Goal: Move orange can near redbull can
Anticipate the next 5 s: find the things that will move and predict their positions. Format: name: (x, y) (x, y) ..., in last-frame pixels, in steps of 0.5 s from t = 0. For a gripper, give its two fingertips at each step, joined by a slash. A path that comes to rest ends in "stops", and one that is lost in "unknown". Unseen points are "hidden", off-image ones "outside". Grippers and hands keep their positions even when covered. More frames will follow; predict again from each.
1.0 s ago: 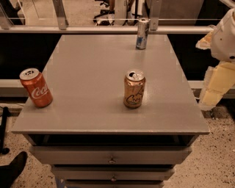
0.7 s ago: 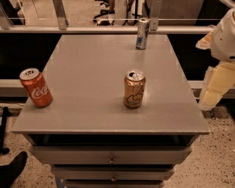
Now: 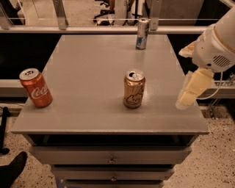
orange LaCroix can: (134, 89) (134, 89) (134, 89) (133, 88) (133, 87) (132, 86) (132, 83) (136, 75) (151, 56) (154, 51) (159, 43)
robot gripper: (180, 106)/(180, 54) (154, 103)/(157, 56) (134, 98)/(141, 57) (129, 99)/(138, 60) (129, 99)/(140, 62) (128, 97)/(139, 65) (126, 90)/(135, 69) (129, 80)/(137, 66) (144, 62)/(152, 46) (146, 58)/(156, 42) (152, 49)/(160, 35)

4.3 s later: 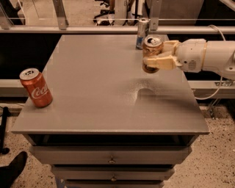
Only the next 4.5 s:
orange LaCroix can: (152, 54) (157, 46) (163, 37) (165, 31) (163, 33) (160, 34) (159, 35) (157, 35) (156, 36) (155, 37)
robot gripper: (145, 61)/(154, 45) (150, 52)/(159, 37) (155, 43)/(164, 29) (158, 37)/(166, 25) (156, 38)/(164, 27) (154, 38)/(161, 29) (152, 38)/(160, 30) (152, 38)/(161, 30) (152, 41)/(165, 30) (152, 45)/(170, 30)

